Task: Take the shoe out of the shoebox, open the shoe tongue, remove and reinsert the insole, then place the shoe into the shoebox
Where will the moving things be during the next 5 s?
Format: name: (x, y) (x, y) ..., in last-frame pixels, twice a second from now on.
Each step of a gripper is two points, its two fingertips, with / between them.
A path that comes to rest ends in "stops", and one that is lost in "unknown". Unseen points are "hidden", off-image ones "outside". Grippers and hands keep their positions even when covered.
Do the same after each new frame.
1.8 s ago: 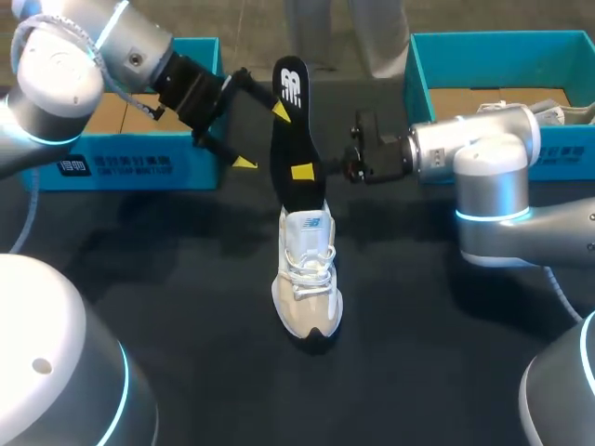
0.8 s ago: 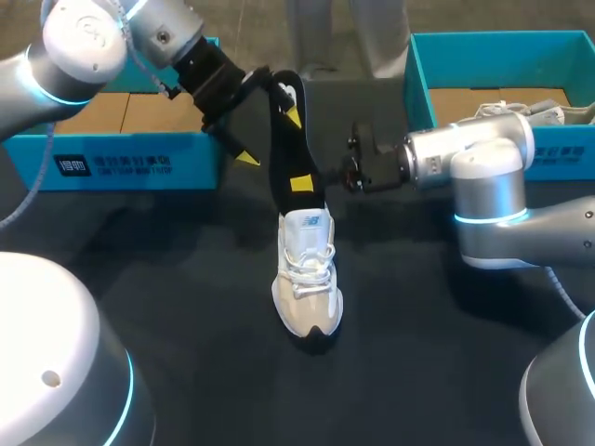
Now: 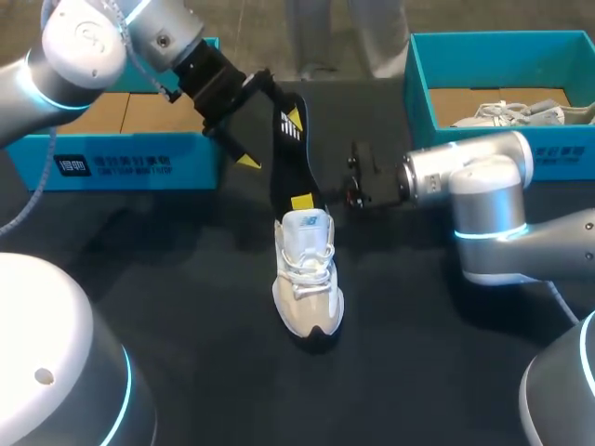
black insole with white logo: (299, 184) (300, 190) (302, 187) (302, 187) (303, 194) (304, 200) (306, 201) (305, 204) (304, 209) (303, 213) (305, 216)
robot's left gripper: (298, 130)/(261, 164) (292, 136)/(255, 170) (286, 142)/(251, 176) (286, 140)/(250, 174) (283, 143)/(248, 177) (282, 146)/(248, 180) (283, 145)/(249, 180) (282, 146)/(248, 181) (284, 145)/(249, 179) stops
robot's right gripper: (292, 205)/(292, 204) (294, 211)/(294, 210) (293, 205)/(294, 201) (293, 197)/(293, 193) (293, 203)/(293, 202) (294, 216)/(295, 216) (290, 207)/(290, 204) (286, 199)/(286, 198) (285, 206)/(285, 206) (284, 216)/(284, 216) (284, 216)/(285, 215)

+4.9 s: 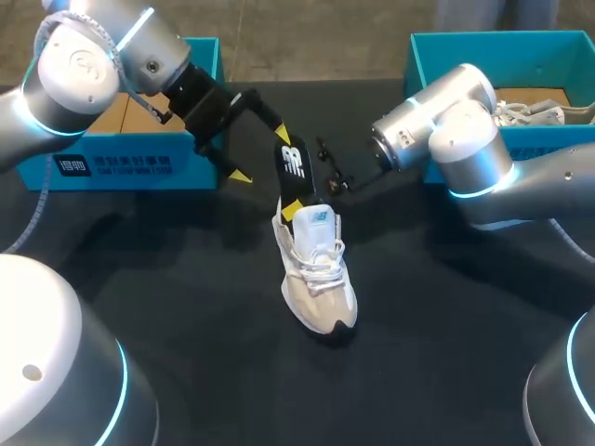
black insole with white logo: (305, 216) (306, 215) (306, 215) (306, 222) (307, 229) (306, 228) (306, 229) (307, 236) (308, 243) (310, 243) (312, 250)
robot's right gripper: (285, 217)/(285, 217) (286, 207)/(287, 206) (292, 210)/(293, 209) (293, 218)/(294, 218) (294, 228)/(294, 228) (293, 212)/(295, 212) (298, 215)/(298, 215) (297, 225)/(298, 226) (298, 231)/(299, 231) (295, 215)/(296, 216) (297, 230)/(297, 230)

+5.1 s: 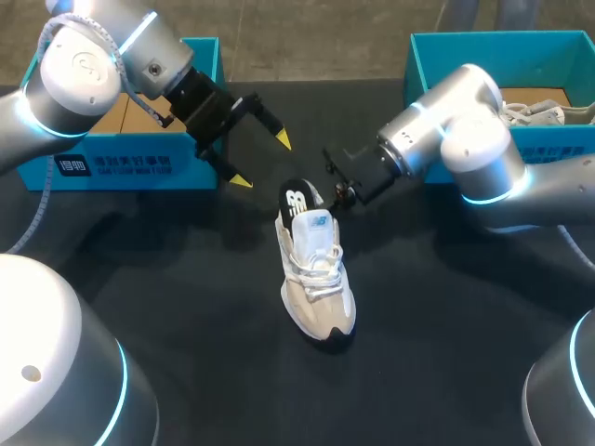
robot's left gripper: (287, 149)/(253, 183) (288, 149)/(254, 183) (289, 150)/(254, 183) (291, 150)/(256, 183) (288, 153)/(252, 185) (291, 154)/(255, 186) (288, 152)/(252, 185) (283, 149)/(248, 183) (272, 137)/(237, 171) (261, 141)/(225, 173) (242, 117)/(206, 152)
robot's right gripper: (296, 233)/(297, 233) (296, 221)/(298, 222) (300, 225)/(300, 226) (296, 232)/(298, 233) (296, 213)/(299, 214) (299, 220)/(299, 220) (294, 222)/(298, 225) (290, 204)/(294, 206) (289, 184)/(293, 185) (293, 178)/(296, 178) (304, 179)/(304, 179)

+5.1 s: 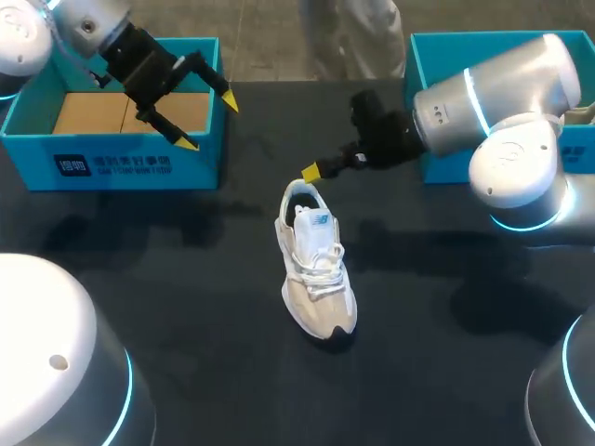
robot's left gripper: (235, 112)/(200, 147) (212, 95)/(179, 132) (198, 86)/(164, 123) (194, 88)/(160, 126) stops
robot's right gripper: (305, 179)/(305, 179) (304, 174)/(304, 174) (293, 181)/(293, 181) (296, 197)/(296, 197) (294, 195)/(294, 195) (306, 214)/(306, 214) (310, 231)/(310, 231) (309, 241)/(309, 241) (307, 229)/(307, 229) (305, 221)/(305, 221) (309, 220)/(309, 220)

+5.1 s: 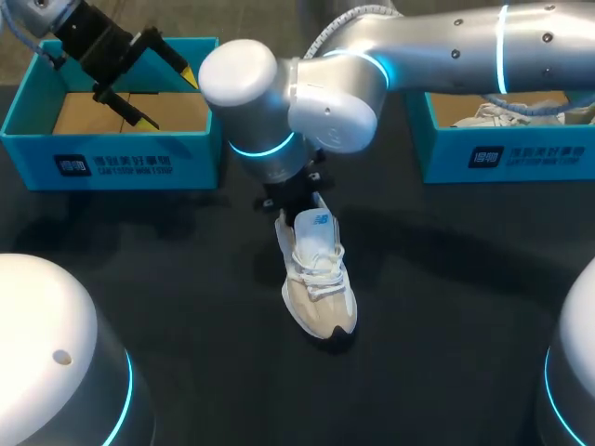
robot's right gripper: (307, 223)/(307, 223) (307, 217)/(307, 217) (310, 225)/(310, 225) (307, 226)/(307, 226) (313, 225)/(313, 225) (300, 236)/(325, 231) (287, 231)/(334, 221) (291, 237)/(339, 228) (288, 231)/(336, 221) (289, 216)/(339, 205) (302, 236)/(328, 233)

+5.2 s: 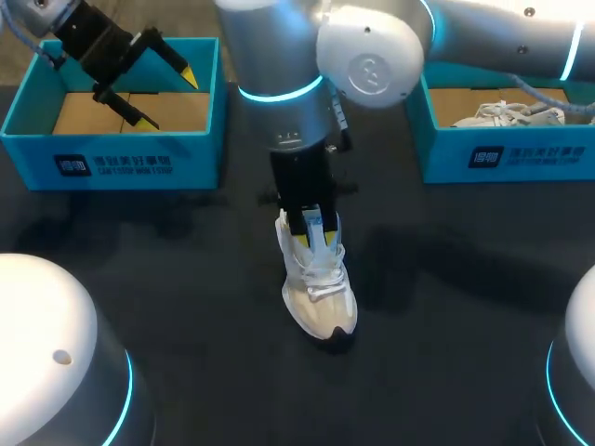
robot's right gripper: (310, 245)/(325, 244) (312, 235)/(327, 233) (311, 232)/(326, 230) (308, 229)/(326, 225) (303, 226)/(323, 220) (284, 198)/(312, 176) (277, 201)/(294, 163) (301, 199)/(300, 158) (303, 207)/(296, 168) (307, 207)/(302, 187) (309, 203)/(308, 197)

